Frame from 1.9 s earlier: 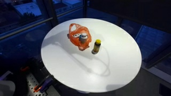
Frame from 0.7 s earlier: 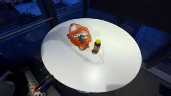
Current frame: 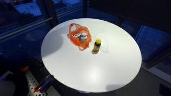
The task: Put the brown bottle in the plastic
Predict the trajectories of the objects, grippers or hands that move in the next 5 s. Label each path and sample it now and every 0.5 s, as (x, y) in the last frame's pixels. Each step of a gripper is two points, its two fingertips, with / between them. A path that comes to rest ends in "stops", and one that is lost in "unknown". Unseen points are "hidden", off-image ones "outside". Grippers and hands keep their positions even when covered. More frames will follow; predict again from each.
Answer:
gripper: outside (84, 7)/(70, 5) (92, 15)/(79, 11) (99, 23)/(87, 18) (103, 27)/(91, 22) (103, 27)/(91, 22) (99, 34)/(89, 30) (100, 40)/(91, 35) (103, 43)/(94, 38) (103, 45)/(94, 40) (101, 46)/(95, 42)

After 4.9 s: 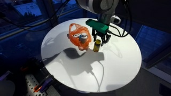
brown bottle with yellow cap: (97, 46) (97, 44) (96, 39) (93, 30) (88, 24) (83, 24) (79, 28) (77, 33) (76, 37) (78, 37) (79, 36)
gripper: (102, 46)/(95, 42) (101, 44)/(97, 41) (100, 37)/(95, 35) (95, 27)/(91, 26) (90, 22)/(85, 20) (84, 22)/(80, 20) (80, 26)/(76, 24) (79, 31)/(75, 30) (78, 35)/(74, 34) (79, 36)/(75, 34) (82, 33)/(78, 32)

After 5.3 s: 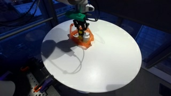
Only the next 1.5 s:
gripper: (83, 34)/(79, 32) (84, 34)/(80, 32) (86, 35)/(78, 32) (88, 32)/(79, 29)

